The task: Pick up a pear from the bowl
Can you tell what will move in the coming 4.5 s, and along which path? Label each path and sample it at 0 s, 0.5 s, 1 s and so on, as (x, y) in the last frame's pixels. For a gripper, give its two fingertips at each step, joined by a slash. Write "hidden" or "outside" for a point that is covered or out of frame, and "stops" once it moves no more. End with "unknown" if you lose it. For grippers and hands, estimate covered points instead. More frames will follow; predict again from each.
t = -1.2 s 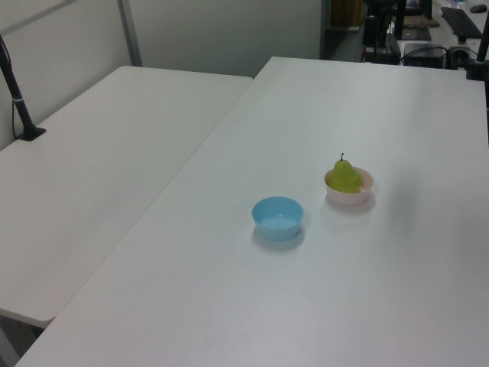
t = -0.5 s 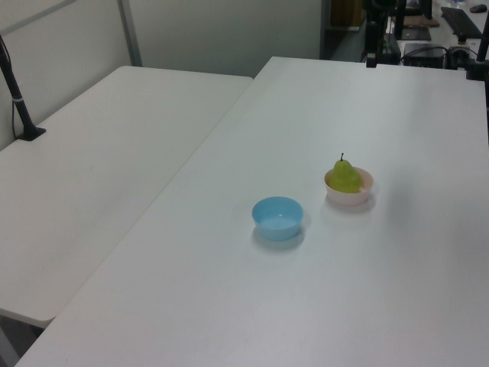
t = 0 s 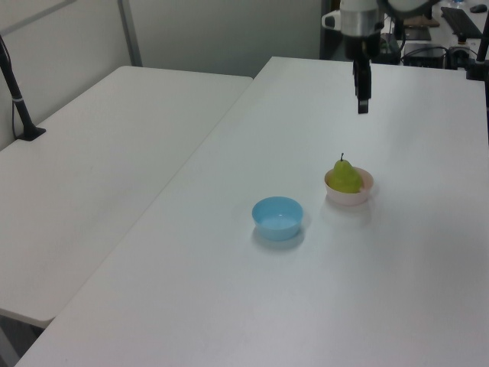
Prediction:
green pear: (345, 178) (345, 178) (345, 178) (346, 178) (348, 168) (356, 141) (365, 128) (369, 131) stops
gripper: (360, 95)/(363, 112) (351, 139)/(356, 157) (346, 163)/(350, 180) (343, 175)/(347, 191) (343, 171)/(346, 184) (351, 131)/(352, 143) (370, 114)/(368, 123) (370, 126)/(366, 135) (366, 99)/(361, 114) (357, 74)/(349, 90)

